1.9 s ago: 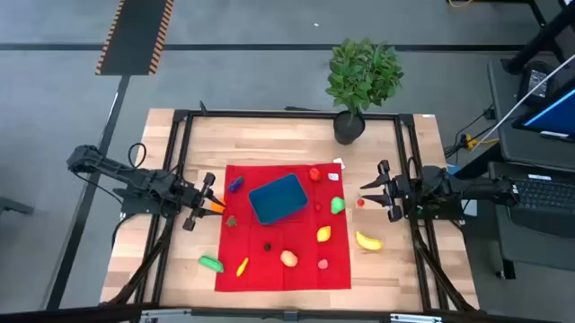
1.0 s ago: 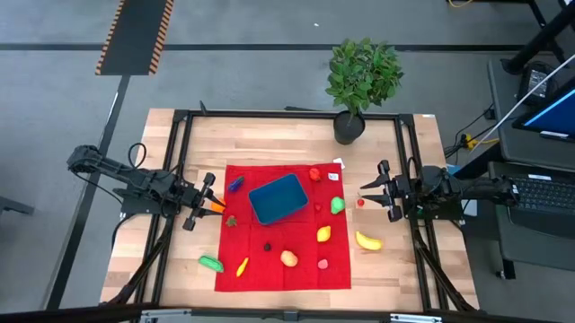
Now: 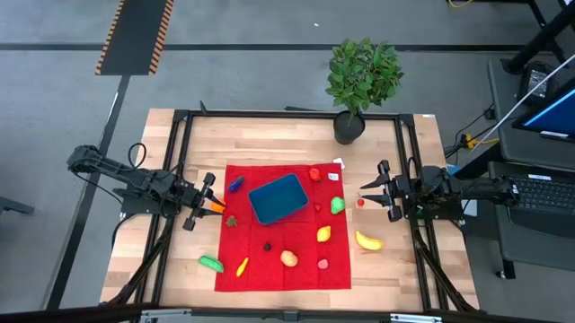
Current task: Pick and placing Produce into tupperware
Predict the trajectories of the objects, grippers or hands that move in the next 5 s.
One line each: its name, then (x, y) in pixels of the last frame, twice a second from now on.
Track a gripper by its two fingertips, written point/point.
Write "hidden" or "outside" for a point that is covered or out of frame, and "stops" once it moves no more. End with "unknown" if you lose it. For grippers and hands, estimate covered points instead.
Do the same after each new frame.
robot's left gripper: (228, 208)/(225, 214) (228, 208)/(225, 214) (228, 208)/(225, 214) (230, 201)/(228, 207) (232, 185)/(231, 191) (240, 178)/(240, 184) (250, 178)/(251, 183) stops
robot's right gripper: (362, 196)/(361, 189) (362, 196)/(361, 189) (362, 196)/(361, 189) (363, 194)/(362, 186) (360, 187)/(360, 179) (358, 180)/(358, 172) (356, 182)/(357, 175) (353, 191)/(355, 184) (356, 199)/(363, 187) (359, 198)/(369, 191) (359, 200)/(370, 193)

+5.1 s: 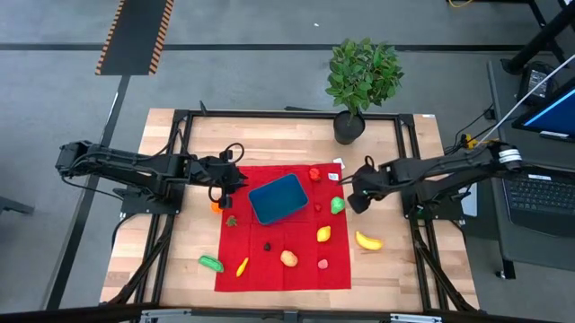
robot's right gripper: (359, 201)/(370, 194) (357, 204)/(369, 197) (357, 206)/(368, 200) (355, 207)/(366, 200) (354, 208)/(366, 201) (356, 207)/(364, 203) (357, 206)/(362, 203) (356, 207)/(363, 202) (354, 206)/(361, 201) stops

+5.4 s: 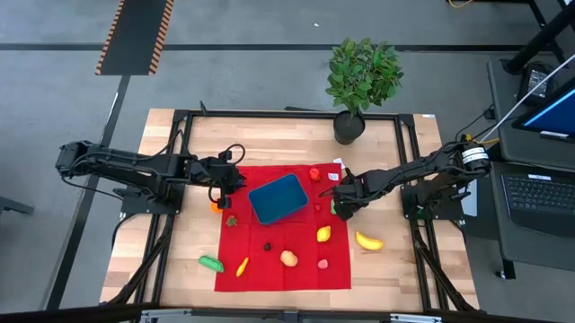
small red cherry: hidden hidden hidden hidden hidden (349, 184) (341, 183) (321, 184) (303, 184) (292, 184) (287, 183)
robot's left gripper: (246, 180)/(246, 185) (247, 179)/(247, 185) (249, 175)/(249, 181) (239, 180)/(239, 186) (236, 183)/(235, 189) stops
robot's right gripper: (353, 202)/(357, 199) (349, 193)/(353, 190) (349, 182)/(351, 178) (345, 181)/(346, 176) (347, 199)/(346, 194) (346, 189)/(345, 184) (339, 187)/(339, 181) (317, 190)/(317, 185) (301, 188)/(300, 183) (293, 189)/(292, 184) (288, 186)/(287, 181)

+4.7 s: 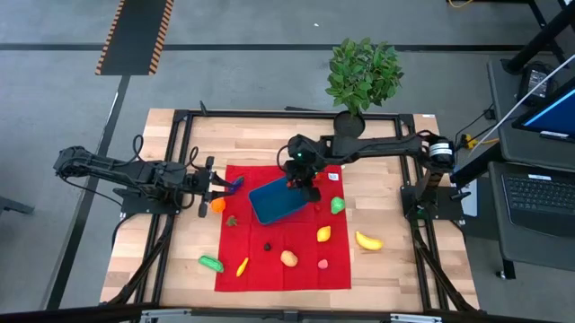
robot's right gripper: (290, 188)/(288, 183) (288, 186)/(287, 181) (287, 188)/(286, 183) (287, 192)/(286, 187) (288, 195)/(286, 188) (287, 193)/(287, 185) (287, 188)/(286, 180) (292, 184)/(292, 176) (317, 178)/(317, 169) (338, 180)/(338, 171) (340, 184)/(340, 176)

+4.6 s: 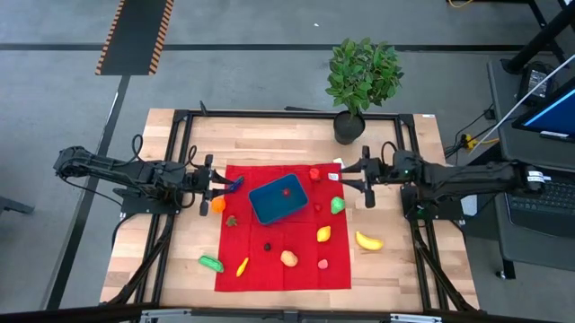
robot's left gripper: (235, 184)/(235, 190) (232, 176)/(233, 181) (229, 170)/(232, 175) (228, 168)/(232, 177) (227, 178)/(234, 188) (230, 180)/(237, 190) (233, 181)/(239, 191) (231, 185)/(237, 194) stops

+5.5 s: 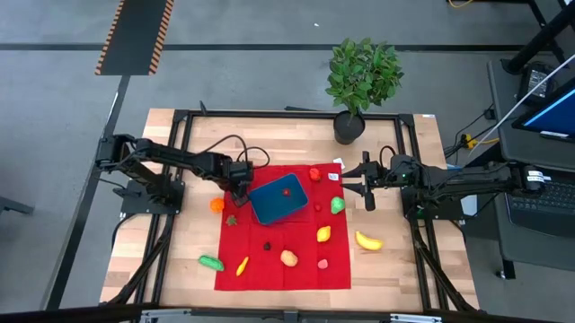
robot's left gripper: (236, 184)/(241, 193) (232, 181)/(237, 190) (235, 179)/(238, 188) (240, 180)/(242, 189) (238, 182)/(240, 192) (238, 182)/(239, 190) (237, 182)/(239, 190) (241, 180)/(242, 187) (240, 177)/(241, 184) (245, 169)/(246, 176) (246, 187)/(245, 194)

